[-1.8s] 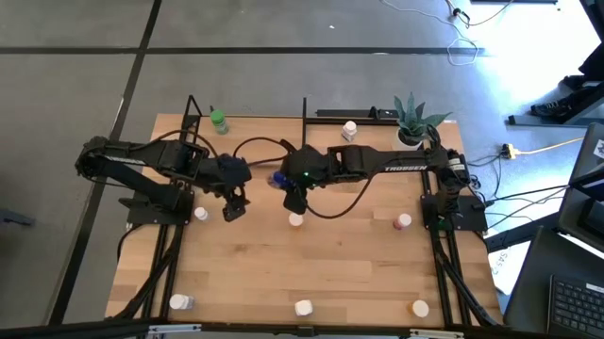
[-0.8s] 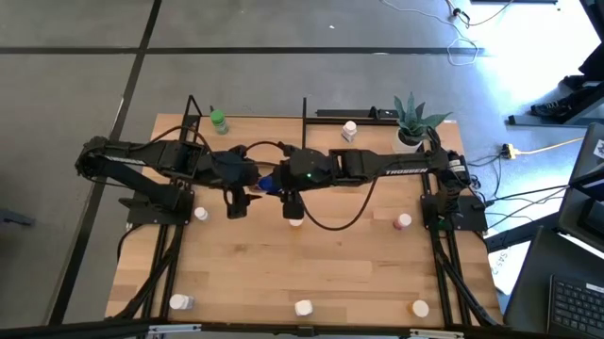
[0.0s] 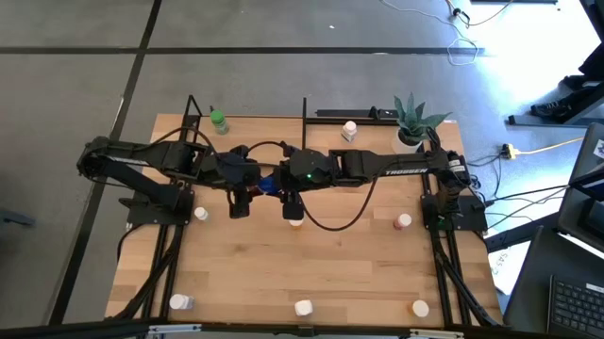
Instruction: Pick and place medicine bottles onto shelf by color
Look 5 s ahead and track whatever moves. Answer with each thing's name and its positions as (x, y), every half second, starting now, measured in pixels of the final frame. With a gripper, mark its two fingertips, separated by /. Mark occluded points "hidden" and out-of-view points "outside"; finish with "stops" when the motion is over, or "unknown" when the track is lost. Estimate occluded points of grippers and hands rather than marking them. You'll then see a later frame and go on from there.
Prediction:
blue-lidded jar: (264, 185) (264, 185) (263, 183) (254, 170) (243, 150) (246, 142) (252, 137) (254, 135) (255, 138) (257, 140) (246, 141)
robot's left gripper: (263, 180)/(264, 193) (263, 181)/(264, 193) (261, 182)/(261, 193) (251, 165)/(254, 176) (239, 146)/(244, 155) (248, 142)/(254, 149) (253, 136)/(259, 142) (253, 134)/(259, 140) (251, 130)/(257, 136) (257, 140)/(262, 146) (253, 137)/(258, 143)
robot's right gripper: (267, 193)/(267, 179) (267, 194)/(267, 176) (273, 193)/(273, 175) (305, 181)/(307, 163) (322, 176)/(327, 159) (326, 175)/(334, 161) (328, 187)/(333, 172) (329, 165)/(338, 152) (332, 155)/(342, 142) stops

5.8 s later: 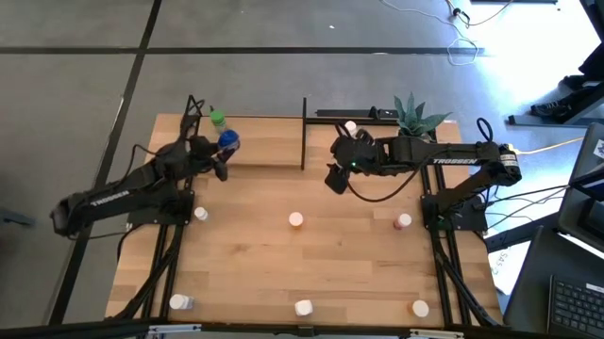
blue-lidded jar: (228, 143) (228, 144) (238, 135) (247, 126) (252, 124) (255, 124) stops
robot's left gripper: (228, 143)/(234, 148) (229, 144)/(235, 149) (240, 139)/(246, 144) (249, 127)/(254, 132) (263, 119)/(268, 125) (267, 125)/(271, 130) (258, 127)/(264, 132) (256, 124)/(261, 129) (257, 125)/(262, 130) stops

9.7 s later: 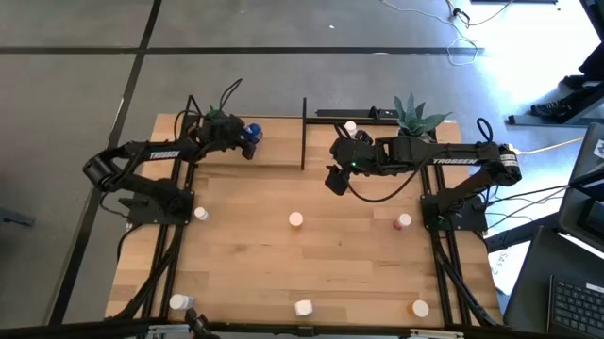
robot's left gripper: (250, 130)/(260, 139) (242, 121)/(253, 133) (252, 140)/(257, 154) (252, 149)/(258, 159) (253, 153)/(254, 154) (256, 148)/(256, 148) (256, 139)/(256, 139) (251, 132)/(251, 132) (256, 137)/(256, 137) (253, 132)/(253, 132) (254, 129)/(254, 129)

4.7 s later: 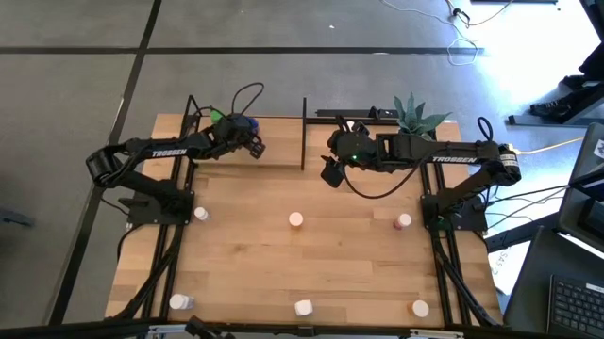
robot's left gripper: (254, 131)/(254, 131) (253, 128)/(253, 128) (250, 124)/(250, 124) (255, 127)/(255, 127) (255, 145)/(255, 145) (247, 163)/(247, 163) (240, 191)/(240, 191) (232, 201)/(232, 201) stops
robot's right gripper: (321, 156)/(331, 143) (321, 156)/(331, 143) (321, 156)/(331, 143) (321, 156)/(331, 143) (322, 157)/(330, 143) (316, 163)/(323, 149) (315, 183)/(318, 168) (315, 201)/(317, 185) (317, 217)/(317, 200) stops

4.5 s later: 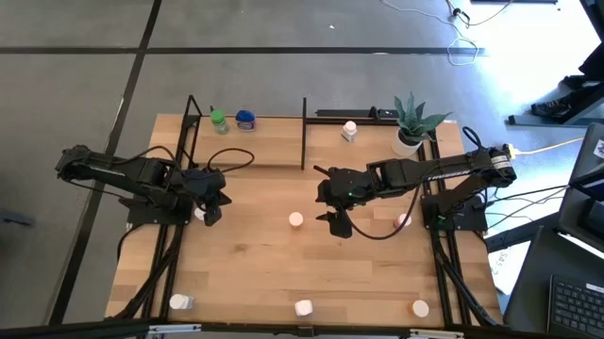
robot's right gripper: (317, 220)/(316, 203) (317, 220)/(317, 203) (314, 219)/(313, 203) (305, 217)/(306, 201) (303, 216)/(305, 201) (303, 221)/(304, 205) (299, 218)/(303, 196) (295, 222)/(301, 202) (293, 230)/(299, 211) stops

